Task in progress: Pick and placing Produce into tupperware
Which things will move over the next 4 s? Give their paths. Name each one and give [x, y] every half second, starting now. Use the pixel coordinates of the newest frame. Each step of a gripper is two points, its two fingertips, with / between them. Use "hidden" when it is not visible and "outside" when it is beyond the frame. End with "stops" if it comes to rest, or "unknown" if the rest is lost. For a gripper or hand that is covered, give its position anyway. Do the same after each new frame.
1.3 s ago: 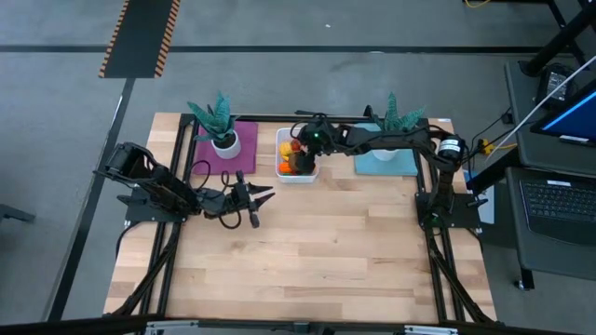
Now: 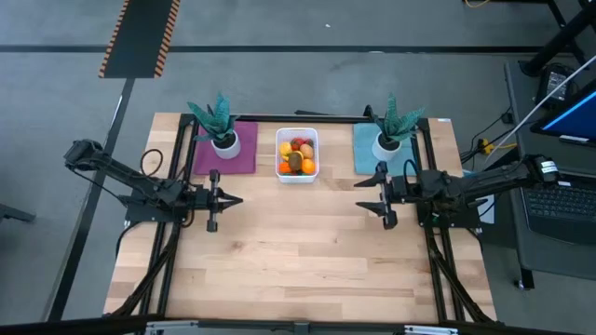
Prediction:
robot's right gripper: [355, 203]/[354, 187] [359, 211]/[356, 194] [363, 216]/[360, 200] [364, 211]/[362, 195] [364, 211]/[363, 194] [378, 208]/[374, 192] stops

